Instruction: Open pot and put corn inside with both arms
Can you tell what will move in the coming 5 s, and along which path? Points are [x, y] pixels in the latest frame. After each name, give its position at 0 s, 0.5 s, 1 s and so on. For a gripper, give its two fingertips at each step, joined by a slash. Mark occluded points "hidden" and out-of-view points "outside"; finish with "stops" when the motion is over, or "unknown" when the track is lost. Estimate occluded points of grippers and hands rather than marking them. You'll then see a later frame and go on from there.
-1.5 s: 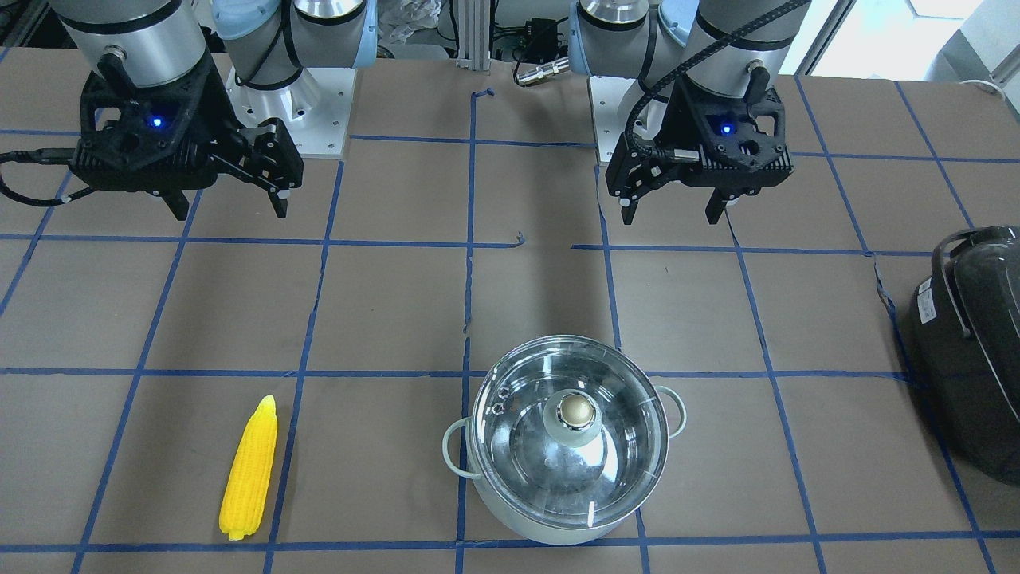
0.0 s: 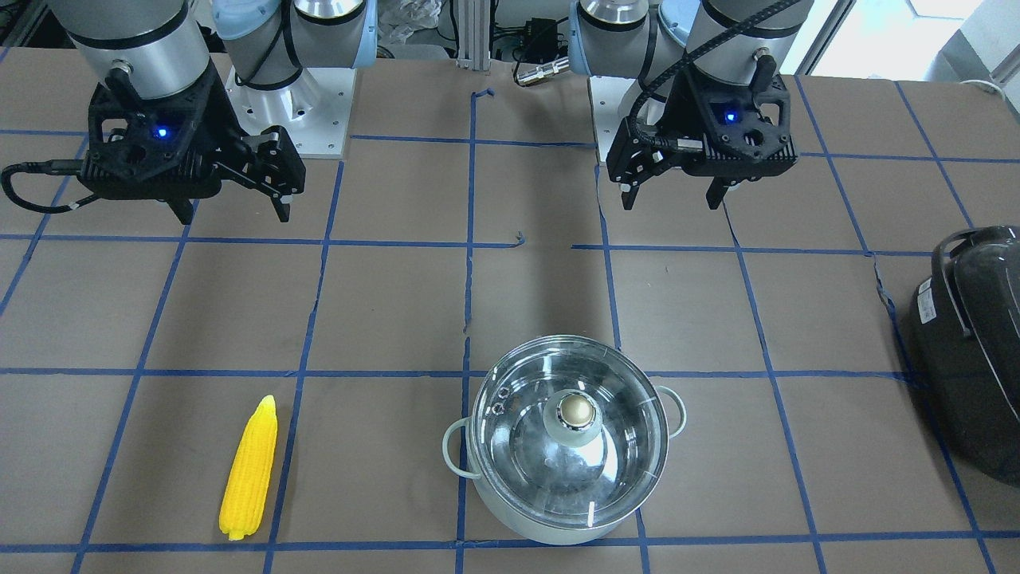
glass pot lid: [571, 431] [571, 431] [571, 431] [571, 431] [571, 431] [571, 431] [571, 431] [571, 431] [571, 431] [571, 431] [604, 437]
robot's left gripper: [705, 205]/[628, 206] [705, 206]/[628, 207] [705, 206]/[628, 207] [707, 207]/[629, 207] [711, 219]/[633, 221] [710, 258]/[632, 261] [698, 346]/[621, 351] [659, 408]/[583, 416] [623, 420]/[548, 428] [612, 418]/[545, 425] [594, 422]/[556, 426]
robot's right gripper: [284, 217]/[195, 220] [283, 218]/[194, 220] [284, 222]/[196, 224] [285, 260]/[199, 263] [281, 357]/[200, 360] [285, 439]/[211, 441] [277, 471]/[207, 471] [282, 474]/[215, 472] [284, 477]/[220, 476] [284, 479]/[225, 478] [280, 476]/[236, 475]

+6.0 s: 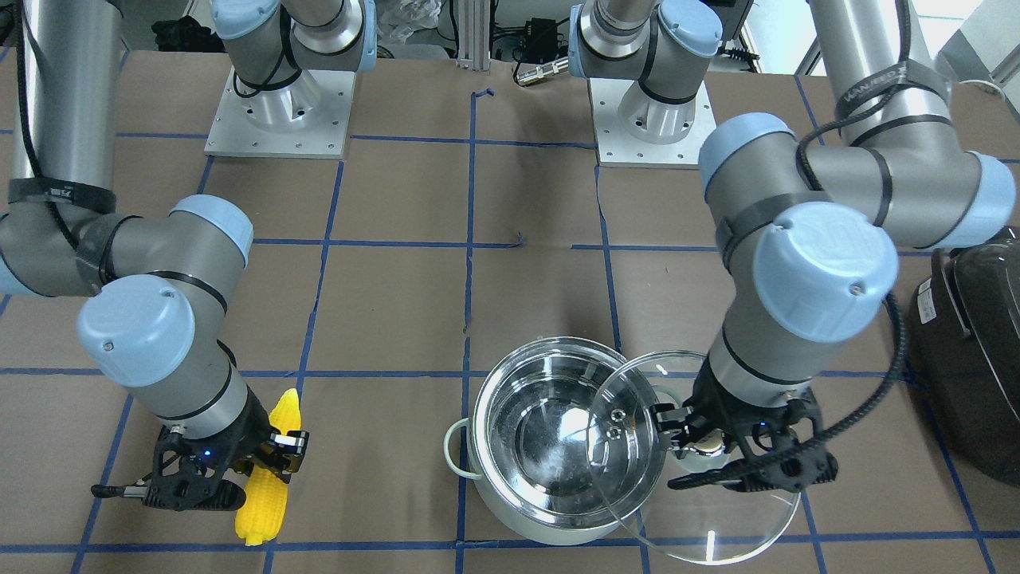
yellow corn cob: [271, 469] [396, 445] [521, 420] [562, 420] [570, 427] [569, 434] [568, 442] stops
glass pot lid: [695, 456] [743, 431] [792, 406] [789, 391] [777, 384] stops
robot's left gripper: [719, 445]/[679, 450] [840, 427]/[801, 428] [834, 397]/[799, 398] [807, 382]/[776, 384] [799, 378]/[769, 379] [803, 382]/[767, 383] [818, 376]/[761, 378] [823, 345]/[763, 344] [827, 280]/[761, 278] [786, 213]/[711, 209] [754, 199]/[677, 199]
robot's right gripper: [292, 475]/[267, 474] [421, 448]/[395, 447] [550, 414]/[523, 414] [587, 415]/[562, 415] [585, 422]/[559, 422] [593, 421]/[547, 422] [608, 413]/[538, 415] [531, 374]/[453, 381] [372, 320]/[285, 334] [303, 235]/[215, 251] [283, 233]/[192, 245]

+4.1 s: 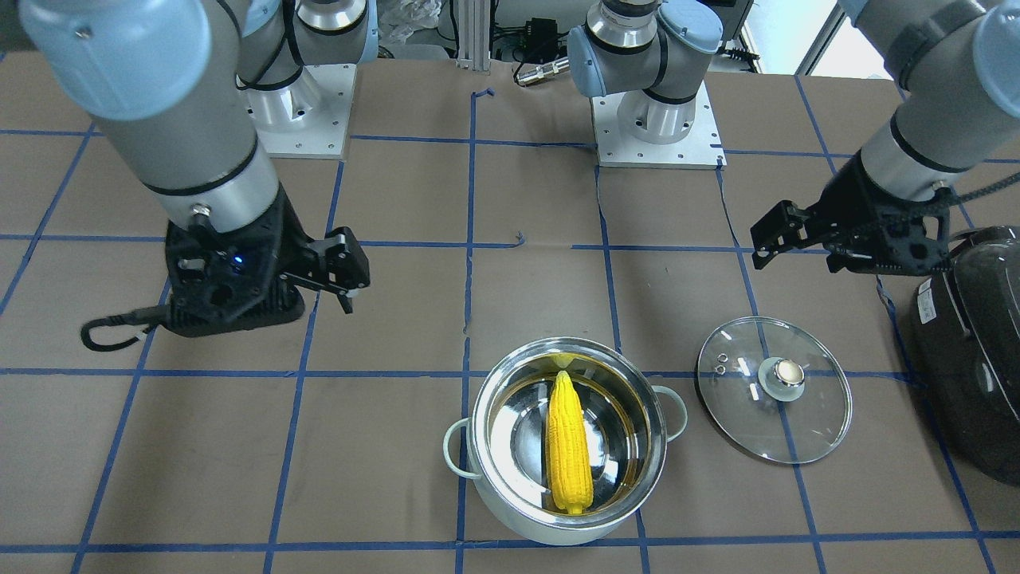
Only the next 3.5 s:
robot's left gripper: [824, 271]/[756, 268] [781, 207]/[705, 204] [751, 200]/[674, 200] [733, 205]/[654, 204] stops
robot's right gripper: [356, 309]/[268, 324] [302, 232]/[214, 247] [281, 232]/[190, 244] [275, 223]/[183, 233] stops

